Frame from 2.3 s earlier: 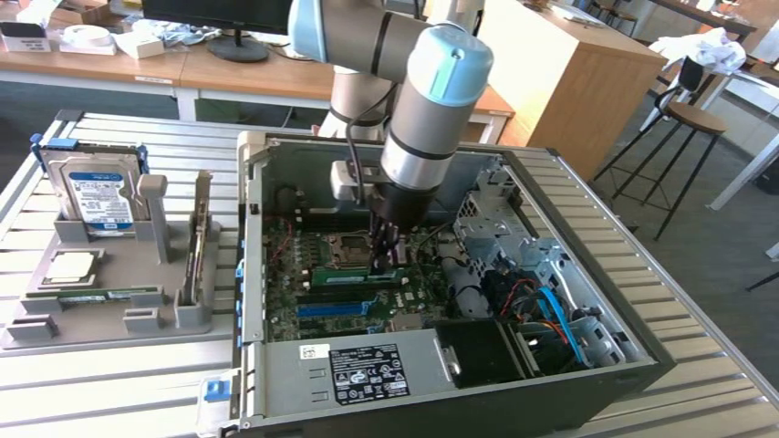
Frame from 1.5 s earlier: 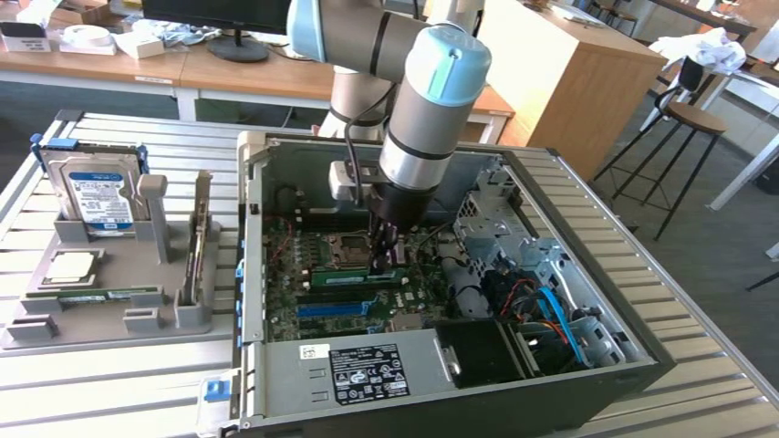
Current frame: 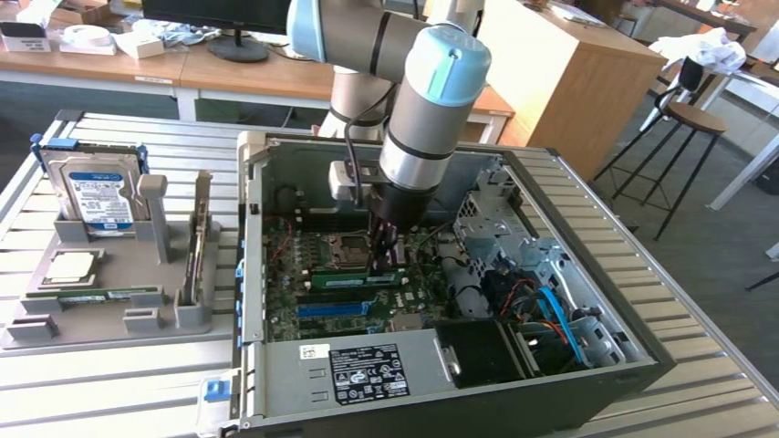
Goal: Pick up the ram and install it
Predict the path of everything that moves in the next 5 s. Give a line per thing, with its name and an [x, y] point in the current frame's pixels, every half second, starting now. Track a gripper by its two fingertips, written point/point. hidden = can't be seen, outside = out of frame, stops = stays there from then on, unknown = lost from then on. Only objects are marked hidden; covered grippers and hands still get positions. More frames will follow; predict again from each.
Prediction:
black robot gripper: [376, 276]/[375, 269] [377, 274]/[375, 267] [378, 272]/[376, 264] [379, 270]/[377, 262] [379, 268]/[377, 260] [381, 264]/[378, 256] [382, 258]/[380, 249] [384, 252]/[382, 243] [386, 246]/[383, 237] [387, 239]/[384, 231] [388, 233]/[386, 224]

